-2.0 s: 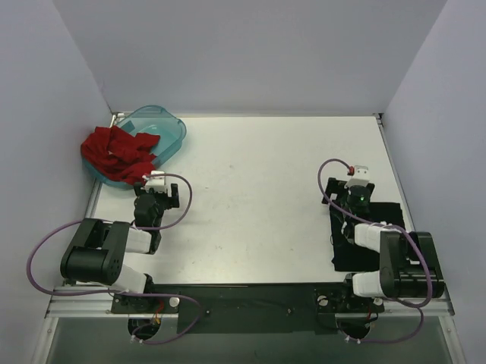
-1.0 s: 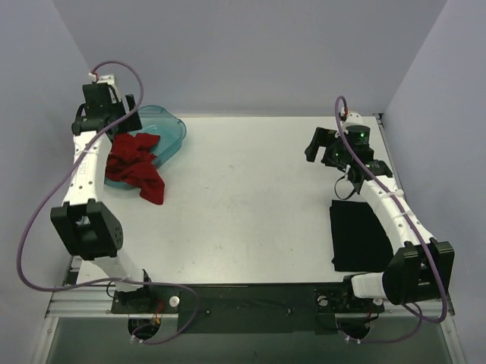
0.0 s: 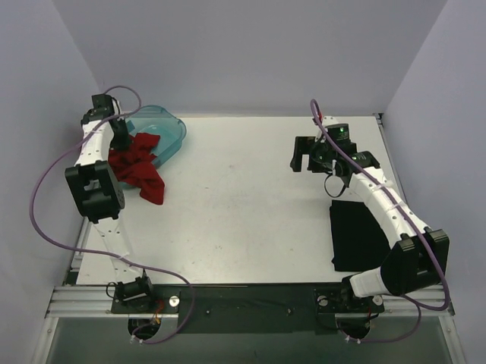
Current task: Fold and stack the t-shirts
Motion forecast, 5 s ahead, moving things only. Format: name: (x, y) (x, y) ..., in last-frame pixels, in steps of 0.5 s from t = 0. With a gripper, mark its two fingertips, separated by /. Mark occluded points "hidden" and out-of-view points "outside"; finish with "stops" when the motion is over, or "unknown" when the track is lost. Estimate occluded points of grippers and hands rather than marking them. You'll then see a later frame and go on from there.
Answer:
red t-shirt: (121, 158) (165, 123) (229, 176) (249, 198) (246, 197) (253, 194) (279, 188) (318, 187) (320, 188) (320, 172) (293, 166)
robot's left gripper: (128, 148)/(128, 148) (162, 62)/(162, 62) (214, 100)/(214, 100) (234, 127)/(234, 127) (229, 129)/(229, 129) (242, 127)/(244, 129) (225, 97)/(241, 113) (262, 204)/(267, 211) (265, 202)/(271, 208) (251, 171)/(251, 171) (133, 95)/(133, 95)
robot's right gripper: (291, 164)/(317, 164) (290, 152)/(318, 148) (294, 154)/(319, 144) (285, 177)/(307, 169) (247, 167)/(262, 149) (235, 150)/(237, 149) (321, 116)/(323, 117) (329, 154)/(331, 156) (329, 159)/(330, 160) (343, 140)/(346, 141) (370, 140)/(372, 140)

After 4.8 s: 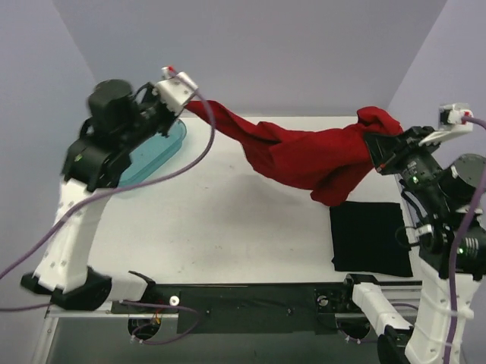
red t-shirt: (308, 152) (271, 185) (249, 168) (255, 110) (262, 177) (260, 180) (260, 180) (262, 186) (265, 192) stops
robot's left gripper: (183, 102)/(183, 102) (118, 103)/(118, 103) (151, 95)/(151, 95) (129, 84)/(129, 84) (178, 207)/(178, 207) (175, 207)/(175, 207) (170, 205)/(170, 205) (167, 204)/(167, 204) (170, 205)/(170, 205) stops
robot's right gripper: (365, 131)/(367, 131) (358, 155)/(360, 154) (301, 125)/(303, 126) (299, 103)/(301, 104) (316, 207)/(329, 213) (295, 191)/(312, 193) (298, 199)/(302, 199) (334, 200)/(337, 200) (347, 214)/(363, 223) (298, 219)/(317, 224) (296, 247)/(314, 250)

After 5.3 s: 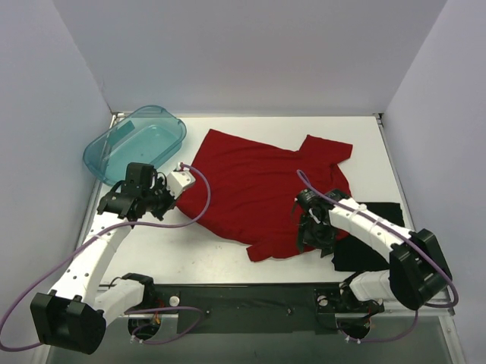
red t-shirt: (266, 194) (266, 195) (266, 195) (266, 195) (255, 189) (243, 182) (238, 170) (254, 146) (234, 201) (246, 217) (250, 190)
robot's left gripper: (173, 206)/(173, 206) (177, 207)/(177, 207) (177, 208)/(177, 208) (175, 208)/(175, 208) (130, 133)/(130, 133) (86, 117)/(86, 117) (103, 82)/(103, 82) (47, 89)/(47, 89) (74, 102)/(74, 102) (168, 140)/(168, 140) (178, 113)/(181, 116)
robot's right gripper: (303, 252)/(320, 255) (302, 217)/(317, 235) (310, 241)/(320, 251) (318, 246)/(320, 248) (348, 125)/(350, 126) (364, 141)/(367, 142) (336, 96)/(338, 96) (373, 119)/(375, 119) (355, 126)/(357, 126) (306, 143)/(307, 143) (312, 128)/(317, 131)

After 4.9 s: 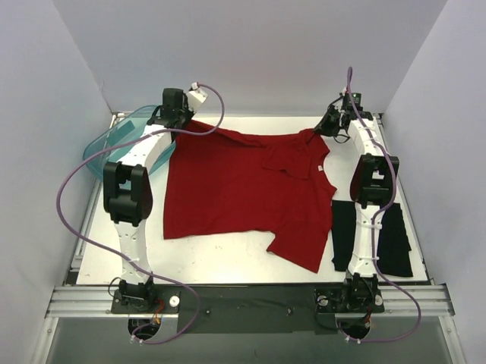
red t-shirt: (250, 190) (250, 191) (250, 191) (250, 191) (250, 190) (246, 199) (245, 201) (244, 201) stops
robot's left gripper: (179, 119)/(179, 119) (179, 103)/(194, 117) (176, 200)/(178, 214) (171, 221)/(171, 237) (172, 226)/(172, 226) (157, 228)/(157, 228) (157, 229)/(157, 229) (157, 225)/(157, 225) (160, 222)/(160, 222) (157, 211)/(160, 215) (156, 193)/(163, 201)
robot's right gripper: (312, 130)/(314, 131) (324, 122)/(346, 136) (308, 228)/(333, 236) (300, 264)/(325, 272) (305, 261)/(307, 262) (319, 250)/(322, 251) (322, 233)/(324, 234) (313, 210)/(315, 210) (315, 188)/(318, 188) (311, 184)/(313, 183) (306, 171)/(321, 171)

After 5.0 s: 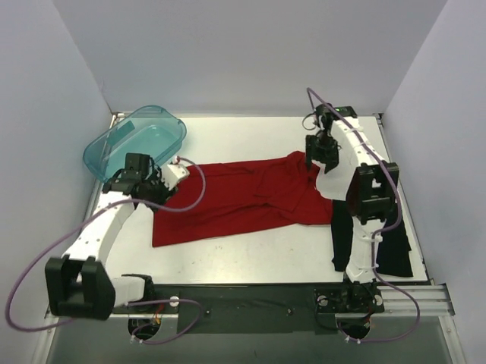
red t-shirt: (241, 199) (241, 199) (239, 199) (235, 211) (238, 230) (238, 231) (238, 231) (238, 231) (237, 228) (236, 229) (237, 234)
robot's left gripper: (158, 195)/(165, 204) (167, 234)/(169, 247) (166, 235)/(166, 235) (148, 232)/(148, 232) (150, 247)/(150, 260) (159, 193)/(164, 210) (167, 185)/(178, 196) (164, 192)/(174, 199) (160, 185)/(160, 185) (151, 188)/(151, 188) (155, 225)/(155, 227)
robot's right gripper: (310, 172)/(325, 173) (319, 213)/(333, 219) (319, 217)/(321, 218) (319, 235)/(321, 236) (319, 259)/(328, 263) (306, 205)/(317, 208) (294, 205)/(304, 207) (297, 207)/(298, 208) (301, 190)/(303, 191) (299, 188)/(300, 189) (302, 210)/(303, 211)

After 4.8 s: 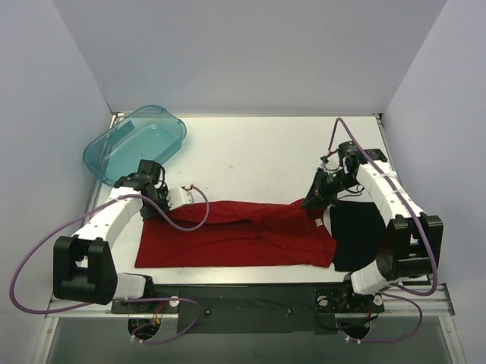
robot's left gripper: (153, 214)/(153, 214) (155, 229)/(155, 229) (165, 204)/(166, 226) (227, 207)/(224, 226) (239, 209)/(237, 222) (249, 213)/(246, 227) (255, 218)/(252, 233) (206, 213)/(207, 229) (167, 229)/(171, 246) (154, 234)/(156, 241) (153, 225)/(153, 225)
robot's right gripper: (300, 207)/(302, 209) (303, 207)/(304, 208) (301, 197)/(310, 202) (300, 226)/(312, 231) (300, 236)/(302, 236) (300, 228)/(302, 228) (306, 247)/(308, 247) (310, 255)/(316, 256) (303, 244)/(314, 248) (304, 256)/(307, 257) (307, 246)/(309, 247)

